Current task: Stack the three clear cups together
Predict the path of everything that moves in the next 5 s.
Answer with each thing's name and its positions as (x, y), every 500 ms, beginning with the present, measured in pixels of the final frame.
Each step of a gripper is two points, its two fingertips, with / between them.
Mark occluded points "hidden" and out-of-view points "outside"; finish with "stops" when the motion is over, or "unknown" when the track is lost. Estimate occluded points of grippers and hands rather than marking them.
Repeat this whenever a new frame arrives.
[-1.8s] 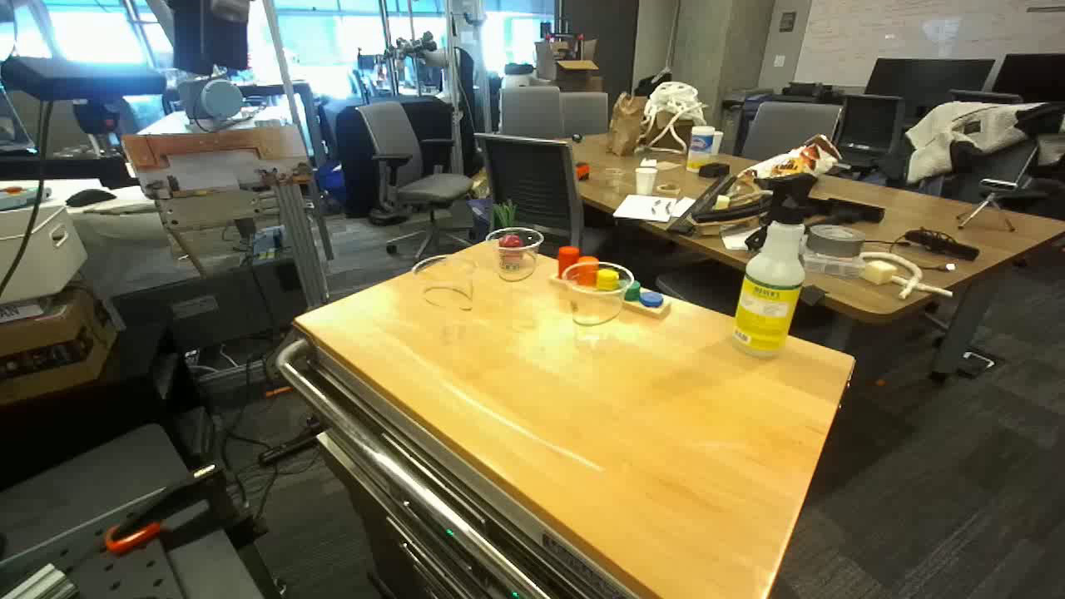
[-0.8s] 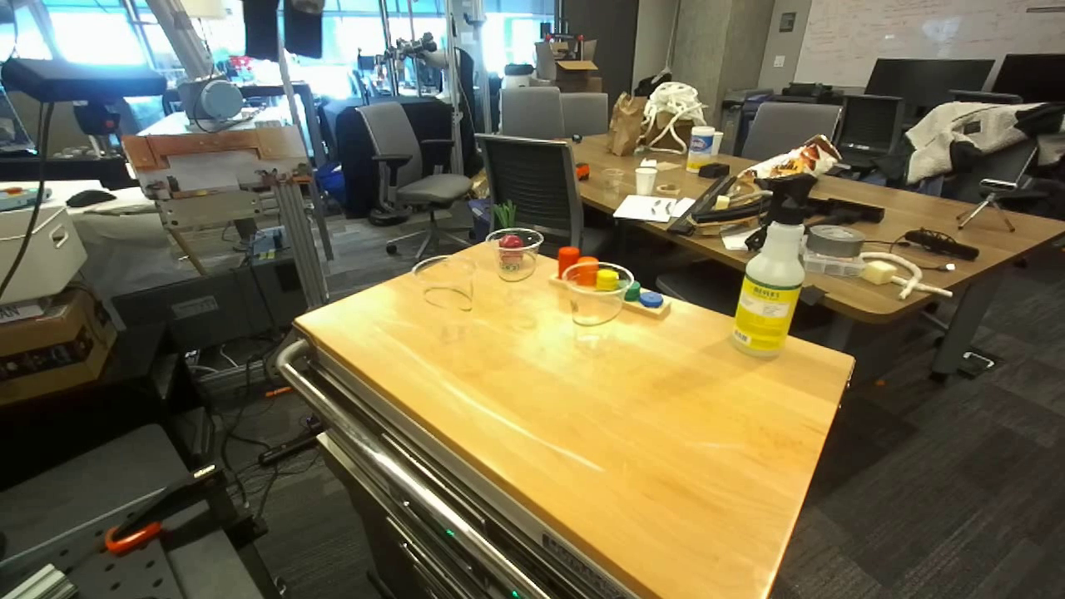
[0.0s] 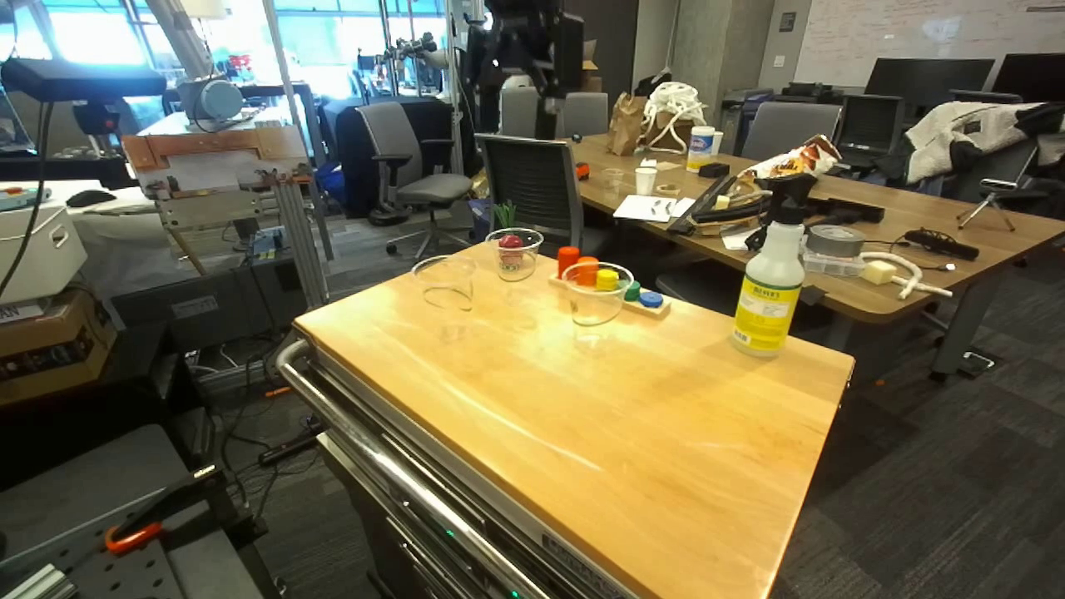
clear plastic cup: (594, 304) (594, 304) (594, 304) (594, 304) (594, 304) (589, 306) (586, 298) (551, 218) (476, 180) (422, 189) (418, 207)
gripper: (545, 139)/(491, 133) (607, 216)/(554, 207) (627, 264)/(576, 251) (644, 289)/(594, 275) (641, 308)/(600, 293) (618, 306)/(607, 300) (607, 304)/(605, 302) (585, 228)/(583, 226) (493, 165)/(491, 163) (433, 189)/(431, 187) (436, 199)/(434, 198)

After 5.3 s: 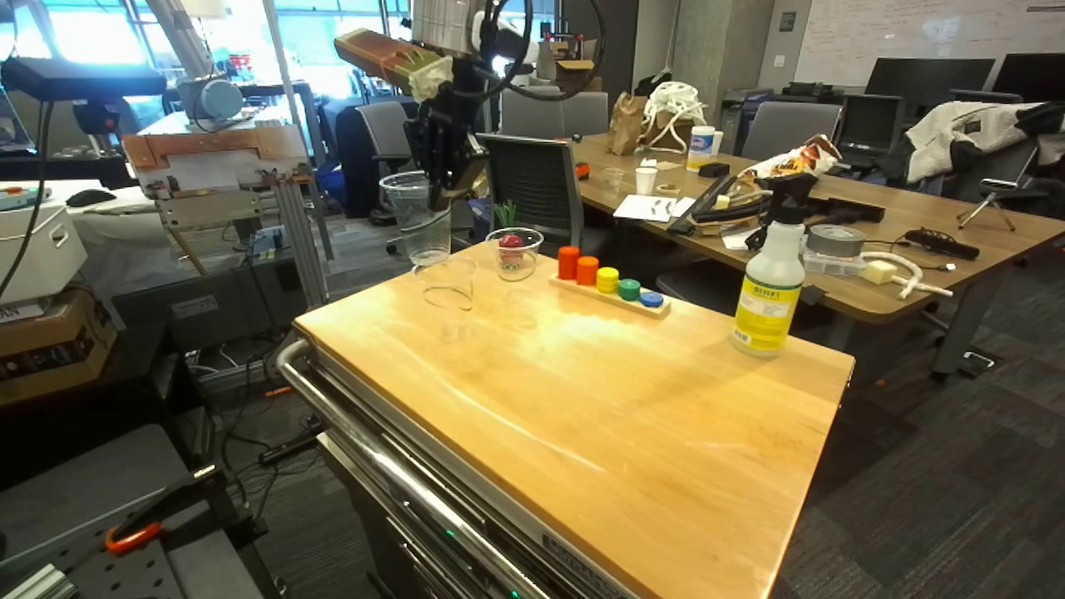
clear plastic cup: (421, 218) (443, 236) (446, 257) (449, 296) stops
clear plastic cup: (516, 270) (516, 270) (516, 270) (516, 270) (516, 270) (516, 270) (517, 269) (523, 268) (529, 266) (533, 256) (530, 210)
gripper: (440, 213)/(438, 211) (465, 231)/(462, 229) (470, 245)/(460, 240) (485, 251)/(449, 231) (507, 221)/(463, 198) (536, 227)/(497, 206) (552, 253)/(516, 233) (564, 261)/(530, 243) (555, 273)/(542, 266) (553, 251)/(551, 250) (576, 209)/(574, 208)

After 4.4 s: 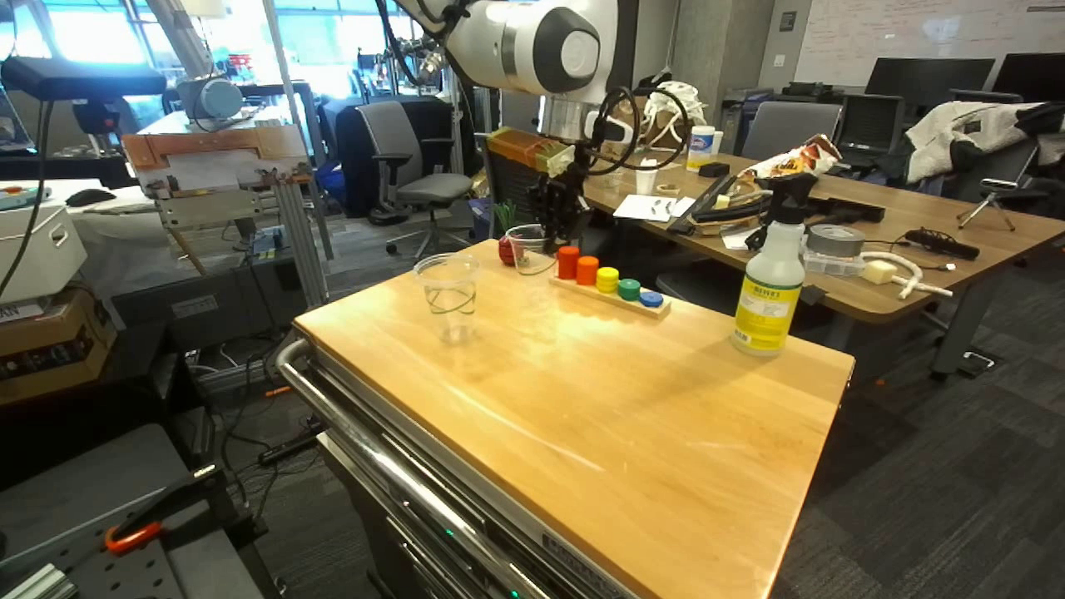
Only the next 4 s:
clear plastic cup: (534, 265) (530, 219) (526, 174) (492, 187) (454, 208) (418, 228) (427, 232) (436, 254) (446, 293)
gripper: (553, 256)/(551, 255) (569, 222)/(566, 220) (559, 158)/(556, 157) (482, 170)/(479, 169) (448, 194)/(445, 192) (441, 221)/(438, 220) (449, 221)/(446, 219) (457, 240)/(454, 239) (471, 255)/(448, 246)

